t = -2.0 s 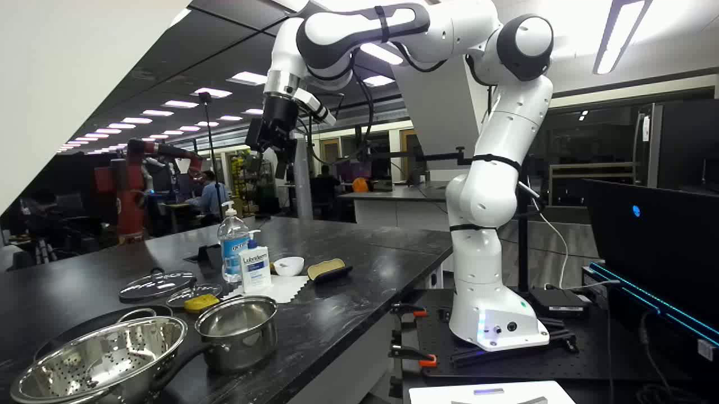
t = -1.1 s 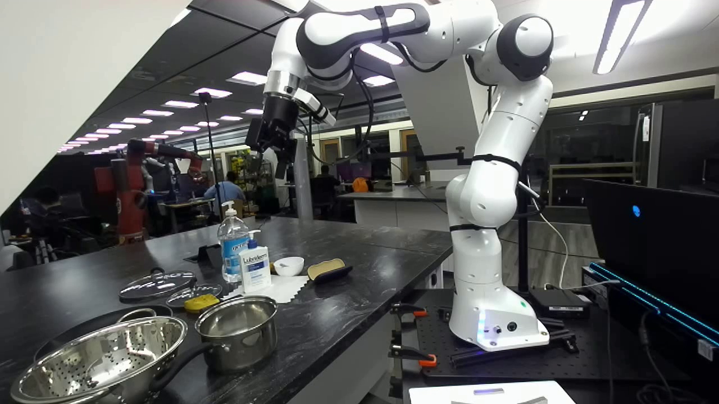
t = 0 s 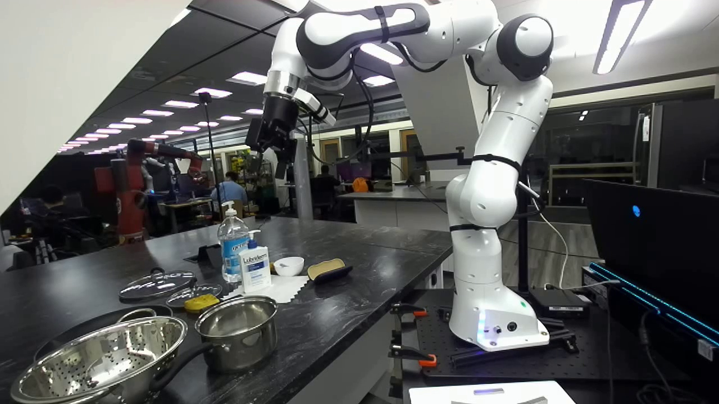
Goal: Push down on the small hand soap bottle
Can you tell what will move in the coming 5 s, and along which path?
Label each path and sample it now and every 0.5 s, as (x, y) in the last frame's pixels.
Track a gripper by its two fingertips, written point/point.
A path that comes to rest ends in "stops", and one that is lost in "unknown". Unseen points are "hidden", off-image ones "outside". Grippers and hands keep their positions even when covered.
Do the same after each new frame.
gripper: (277, 178)/(255, 170) (277, 178)/(255, 170) (277, 178)/(255, 170) (277, 178)/(255, 170) (277, 178)/(255, 170) (277, 178)/(255, 170) (277, 178)/(255, 170) (272, 179)/(249, 172) (255, 181)/(229, 175) (249, 182)/(222, 176) (249, 181)/(222, 175)

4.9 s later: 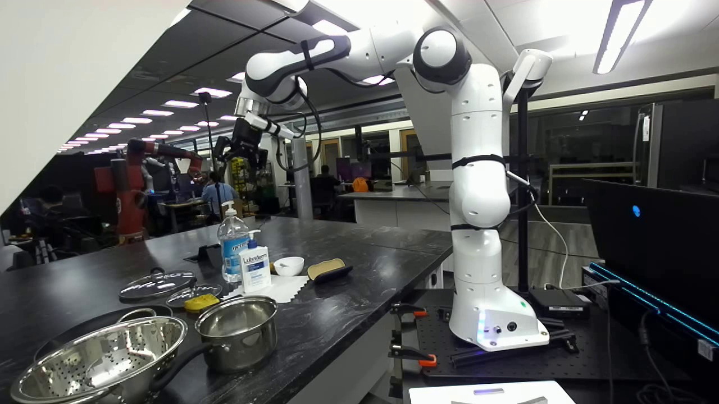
gripper: (249, 181)/(222, 176) (244, 182)/(227, 179) (241, 187)/(240, 187) (246, 192)/(245, 192) (235, 192)/(235, 191) (231, 193)/(231, 193) (235, 196)/(234, 196) (238, 199)/(238, 199) (243, 202)/(243, 202) (246, 205)/(245, 205) (249, 208)/(249, 208)

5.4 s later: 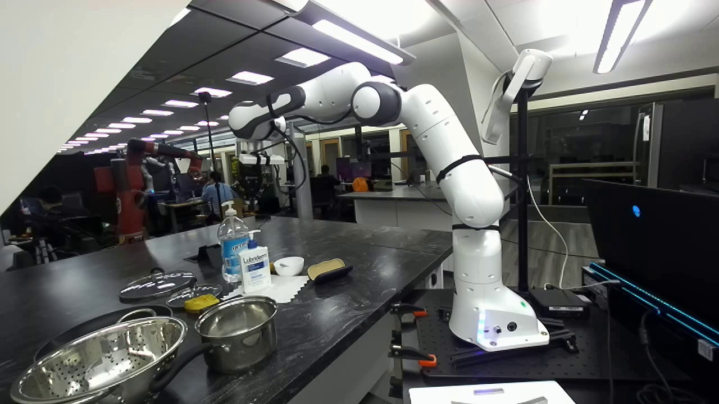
gripper: (251, 211)/(251, 211) (253, 214)/(252, 214) (254, 221)/(254, 221) (255, 223)/(254, 223) (255, 227)/(254, 227) (250, 228)/(250, 228) stops

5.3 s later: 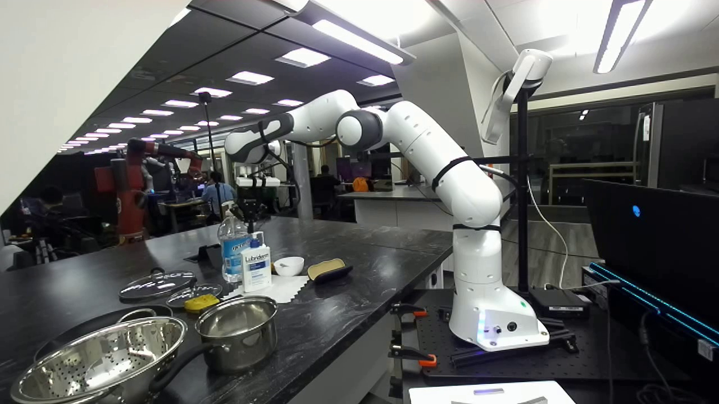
gripper: (250, 233)/(250, 233) (254, 234)/(254, 234) (261, 236)/(260, 236) (262, 234)/(262, 234) (249, 227)/(248, 227) (235, 221)/(234, 221) (230, 198)/(228, 198) (237, 173)/(221, 171) (246, 167)/(221, 163) (276, 167)/(252, 165) (292, 163)/(269, 162)

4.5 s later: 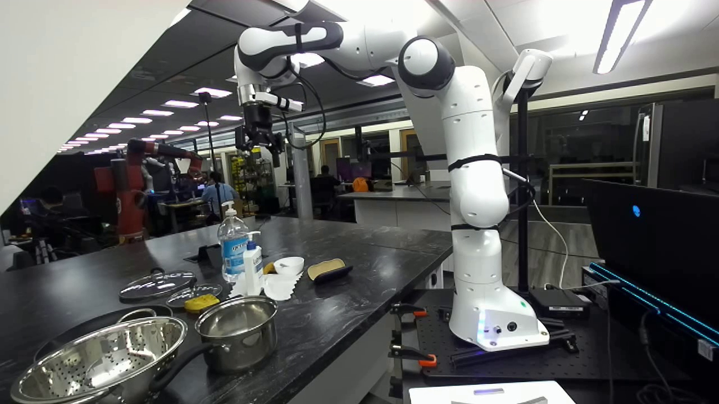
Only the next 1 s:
gripper: (274, 167)/(251, 166) (292, 163)/(269, 162) (293, 164)/(270, 164)

